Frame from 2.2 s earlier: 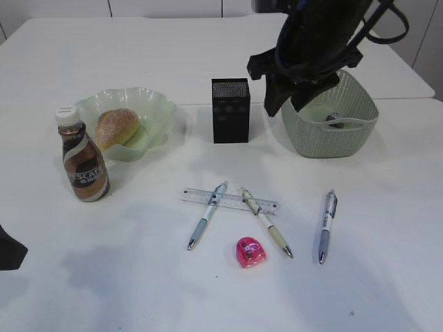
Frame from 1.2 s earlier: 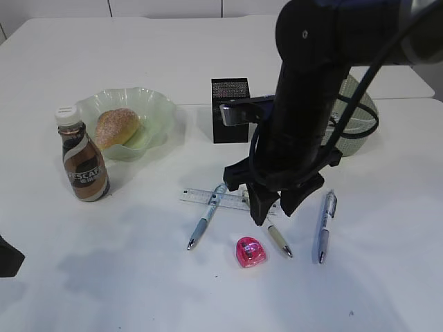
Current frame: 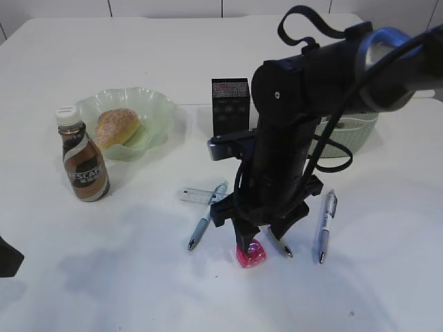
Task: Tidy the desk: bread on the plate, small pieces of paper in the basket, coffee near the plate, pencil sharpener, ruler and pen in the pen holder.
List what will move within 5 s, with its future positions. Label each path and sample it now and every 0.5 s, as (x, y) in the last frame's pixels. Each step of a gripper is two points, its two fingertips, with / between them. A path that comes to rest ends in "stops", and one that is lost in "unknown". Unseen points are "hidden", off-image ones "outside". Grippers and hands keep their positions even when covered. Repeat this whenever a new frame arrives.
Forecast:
pink pencil sharpener: (251, 252) (251, 252) (251, 252) (251, 252) (251, 252) (251, 252) (251, 252) (252, 252) (252, 252) (253, 252) (249, 237)
robot's right gripper: (243, 244)/(273, 233) (240, 250)/(271, 240) (239, 248)/(270, 239) (235, 254)/(266, 244) (236, 258)/(266, 247) (235, 259)/(265, 249) (234, 259)/(264, 248) (234, 258)/(264, 248) (238, 258)/(262, 250) (239, 258)/(261, 250) (237, 251)/(259, 243)

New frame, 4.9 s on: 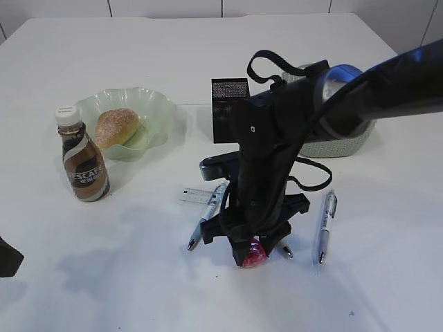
pink pencil sharpener: (253, 252) (237, 188) (230, 131) (229, 96) (237, 69) hidden hidden hidden hidden hidden hidden
robot's left gripper: outside/(12, 264) outside/(12, 264) outside/(11, 264) outside/(14, 258) outside/(15, 256) outside/(17, 249) outside/(19, 245) stops
robot's right gripper: (241, 259)/(262, 251) (225, 203)/(245, 195) (220, 131)/(240, 121) (224, 96)/(243, 89) (231, 62)/(251, 58) (233, 72)/(250, 68) (225, 74)/(242, 71) (236, 81)/(252, 78) (234, 81)/(250, 78) (227, 82)/(244, 79) (226, 80)/(242, 77)

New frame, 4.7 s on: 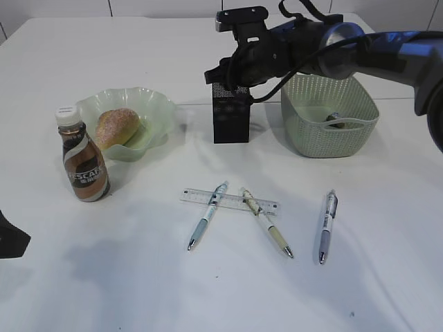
robot's left gripper: outside/(19, 244) outside/(19, 244) outside/(19, 244) outside/(19, 244) outside/(19, 244) outside/(18, 247) outside/(12, 264) outside/(11, 265) outside/(12, 263) outside/(13, 261) outside/(13, 260)
robot's right gripper: (226, 80)/(243, 77) (226, 80)/(242, 77) (225, 80)/(243, 77) (225, 80)/(244, 76) (245, 54)/(267, 50) (273, 65)/(299, 60) (256, 104)/(276, 95) (255, 108)/(272, 97) (238, 128)/(251, 114) (217, 168)/(226, 149) (203, 176)/(212, 157)

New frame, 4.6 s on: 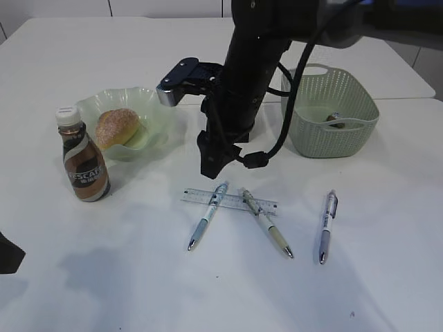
robot's right gripper: (211, 171)/(220, 152) (200, 179)/(209, 161) (193, 189)/(203, 171) (211, 197)/(219, 178) (223, 201)/(231, 182) (224, 199)/(232, 180) (230, 198)/(238, 179) (230, 202)/(238, 183) (229, 210)/(237, 191) stops

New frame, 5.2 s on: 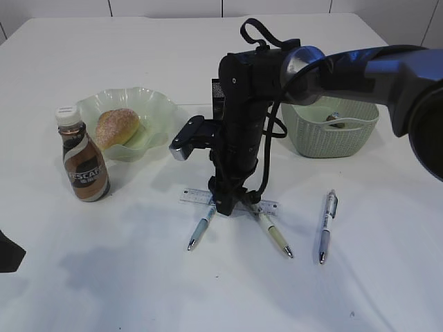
clear plastic ruler: (229, 201) (229, 201) (229, 202) (228, 203) (228, 204) (228, 205) (228, 204) (219, 178) (208, 138) (199, 94) (206, 59)
robot's right gripper: (226, 209)/(234, 190) (226, 209)/(234, 190) (225, 207)/(232, 192) (225, 208)/(231, 194) (224, 210)/(232, 194) (225, 214)/(232, 199) (225, 213)/(231, 201) (221, 184)/(227, 172) (185, 142)/(194, 130) (188, 99)/(199, 91) (198, 58)/(210, 51)

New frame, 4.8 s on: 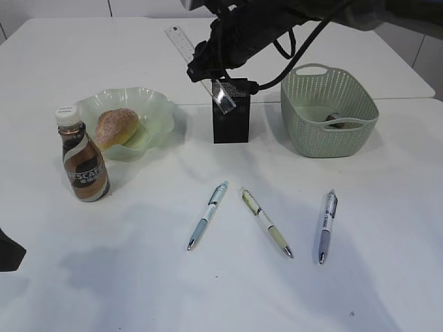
clear plastic ruler: (201, 70) (215, 42) (225, 26) (225, 43) (226, 53) (225, 58) (223, 63) (222, 68) (221, 76) (222, 90) (224, 100)
robot's right gripper: (196, 77)/(208, 70) (208, 31)/(221, 26) (217, 27)/(232, 24) (220, 45)/(234, 43) (219, 55)/(234, 54) (221, 52)/(235, 52) (215, 62)/(229, 61) (212, 74)/(226, 72) (211, 77)/(224, 74) (212, 77)/(229, 74) (212, 72)/(229, 68)

